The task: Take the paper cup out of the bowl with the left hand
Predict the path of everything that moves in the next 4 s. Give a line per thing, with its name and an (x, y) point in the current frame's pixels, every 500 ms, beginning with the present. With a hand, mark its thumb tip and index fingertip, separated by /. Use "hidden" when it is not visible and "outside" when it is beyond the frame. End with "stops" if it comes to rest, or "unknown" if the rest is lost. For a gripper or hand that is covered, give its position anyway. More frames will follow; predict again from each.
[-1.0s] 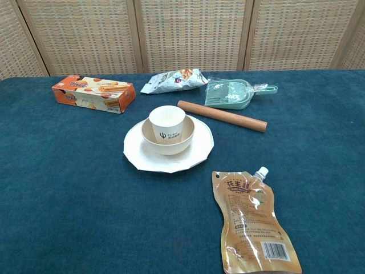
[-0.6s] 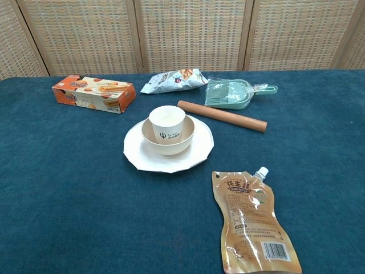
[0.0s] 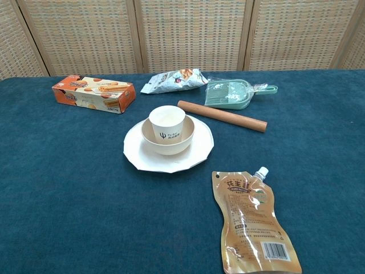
white paper cup: (168, 126) (168, 126) (168, 126) (168, 124) (167, 114) (108, 89) (60, 120) (55, 135) (55, 135)
left robot hand: outside (90, 112)/(121, 68) (139, 124)/(166, 90) (155, 130)/(178, 103) (161, 119)/(177, 95) (101, 95)/(117, 68) (52, 127)/(70, 103) (43, 145)/(74, 101) (7, 119)/(32, 59)

